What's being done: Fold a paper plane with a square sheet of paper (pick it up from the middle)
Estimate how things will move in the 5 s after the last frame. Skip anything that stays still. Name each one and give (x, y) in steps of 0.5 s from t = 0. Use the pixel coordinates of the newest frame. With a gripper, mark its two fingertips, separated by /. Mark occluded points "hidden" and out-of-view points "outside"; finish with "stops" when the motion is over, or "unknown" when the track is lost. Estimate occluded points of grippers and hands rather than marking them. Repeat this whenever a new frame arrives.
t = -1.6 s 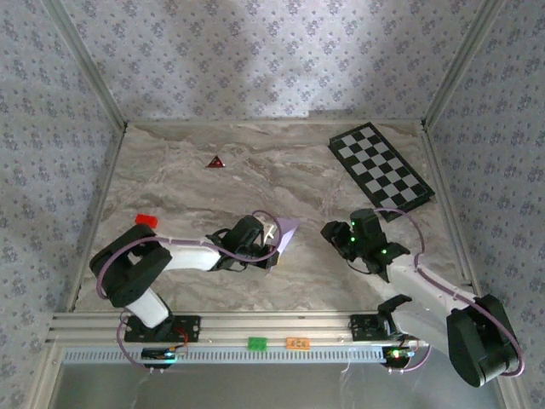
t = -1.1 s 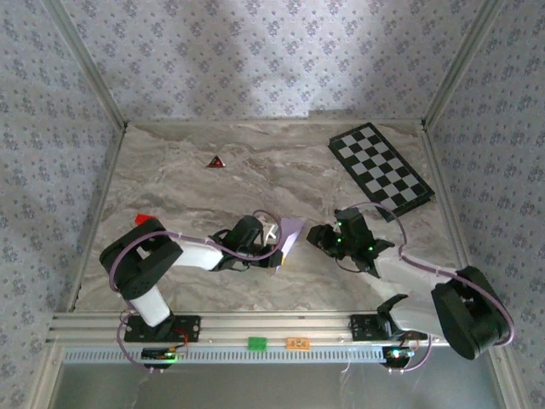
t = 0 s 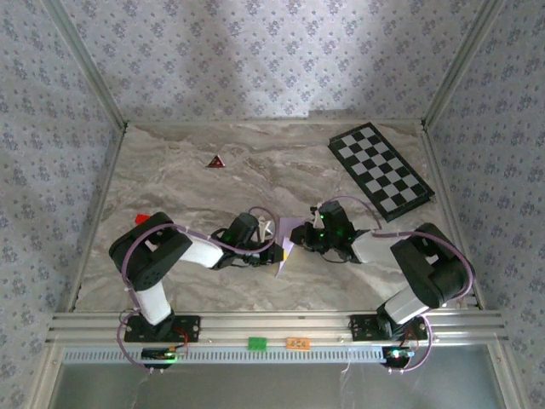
purple folded paper: (288, 239) (286, 239) (284, 238) (281, 238) (275, 239) (270, 240) stops
robot's left gripper: (285, 257)/(286, 256) (285, 256)/(285, 255) (283, 255)/(284, 255) (282, 254)/(282, 254) (278, 248)/(279, 248) (265, 254)/(266, 254) (262, 253)/(262, 253) stops
robot's right gripper: (290, 237)/(292, 239) (292, 235)/(295, 236) (288, 238)/(291, 239) (286, 237)/(289, 239) (294, 223)/(304, 231) (294, 225)/(304, 235) (282, 228)/(291, 237) (282, 234)/(286, 238) (283, 234)/(283, 235) stops

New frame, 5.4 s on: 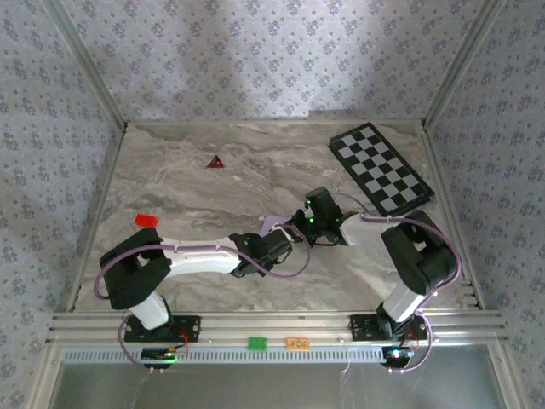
purple folded paper: (268, 236) (268, 236) (271, 238) (276, 240) (283, 242) (288, 240) (292, 240) (291, 240) (289, 239) stops
robot's left gripper: (261, 250)/(264, 252) (262, 250)/(264, 252) (262, 251)/(263, 251) (269, 252)/(270, 252) (280, 256)/(280, 256) (286, 257)/(287, 257) (291, 257)/(292, 257) (290, 255)/(290, 255) stops
robot's right gripper: (282, 233)/(282, 233) (282, 233)/(283, 234) (284, 229)/(289, 235) (314, 225)/(320, 234) (316, 228)/(323, 236) (309, 230)/(314, 235) (298, 241)/(301, 243) (294, 240)/(296, 242) (291, 237)/(293, 239) stops

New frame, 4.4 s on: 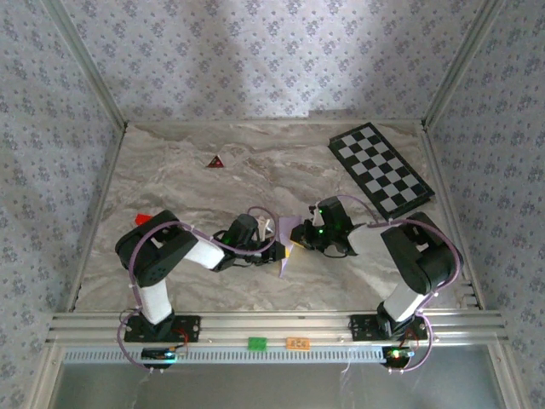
robot's left gripper: (287, 254)/(288, 253) (287, 253)/(287, 253) (283, 254)/(286, 253) (281, 257)/(283, 257) (281, 259)/(283, 258) (279, 262)/(280, 262) (273, 266)/(278, 265) (278, 251)/(279, 251) (290, 251)/(290, 251) (289, 256)/(290, 256) (286, 260)/(286, 260)

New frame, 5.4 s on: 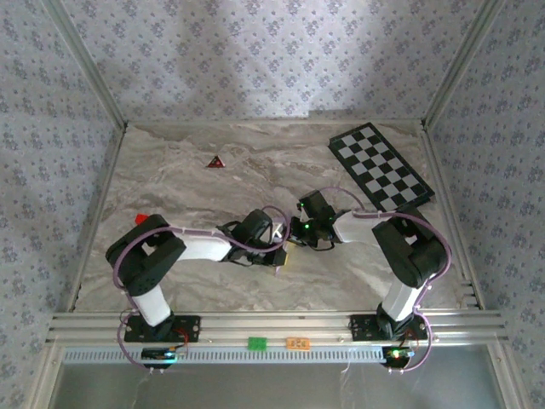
robot's left gripper: (285, 261)/(285, 261) (280, 267)/(280, 267) (272, 273)/(273, 273) (269, 269)/(269, 269) (282, 249)/(282, 249) (280, 254)/(280, 254) (279, 259)/(279, 259) stops
robot's right gripper: (285, 239)/(287, 240) (285, 239)/(287, 240) (285, 239)/(286, 240) (284, 239)/(286, 240) (284, 239)/(286, 240) (284, 238)/(287, 239) (289, 231)/(290, 231) (285, 244)/(286, 244) (295, 233)/(295, 233) (304, 222)/(305, 222) (289, 228)/(290, 228)

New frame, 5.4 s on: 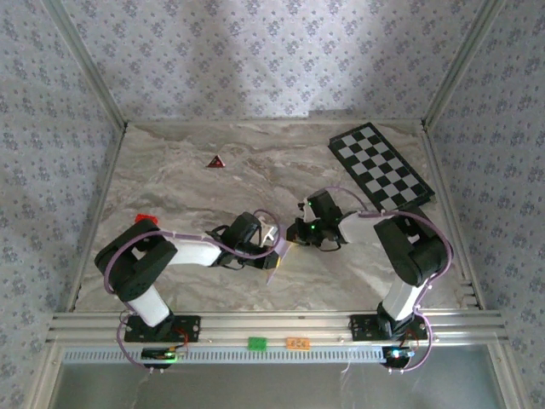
robot's left gripper: (277, 263)/(277, 263) (277, 263)/(277, 263) (277, 263)/(277, 263) (274, 263)/(275, 263) (288, 250)/(289, 250) (282, 258)/(282, 258) (261, 271)/(261, 271) (257, 245)/(261, 244) (264, 246)/(267, 246) (268, 246)/(273, 245) (273, 246)/(277, 245)
robot's right gripper: (287, 238)/(288, 238) (303, 222)/(304, 222) (290, 220)/(291, 220) (287, 234)/(288, 235) (287, 234)/(288, 234) (287, 234)/(288, 234) (285, 233)/(286, 233) (289, 226)/(296, 229) (289, 246)/(296, 249) stops

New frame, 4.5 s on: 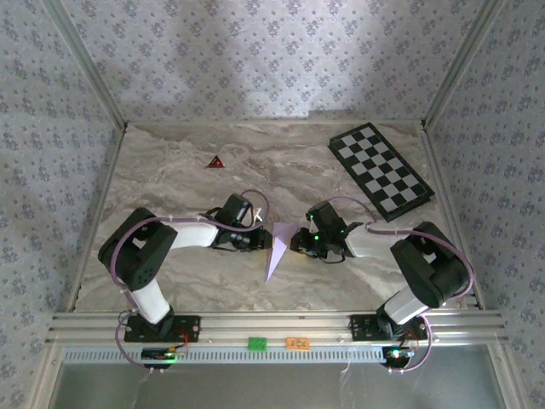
purple folded paper: (280, 245) (277, 242) (275, 240) (264, 235) (261, 238) stops
robot's left gripper: (268, 246)/(273, 245) (273, 246)/(277, 245) (273, 244)/(273, 244) (259, 235)/(260, 235) (258, 238)/(258, 238) (254, 240)/(261, 240) (250, 245)/(259, 246) (250, 247)/(259, 249) (252, 250)/(260, 252) (254, 252)/(260, 253) (256, 253)/(260, 254)
robot's right gripper: (291, 248)/(296, 250) (291, 248)/(296, 250) (290, 246)/(297, 249) (280, 231)/(289, 236) (266, 233)/(274, 238) (271, 240)/(271, 240) stops

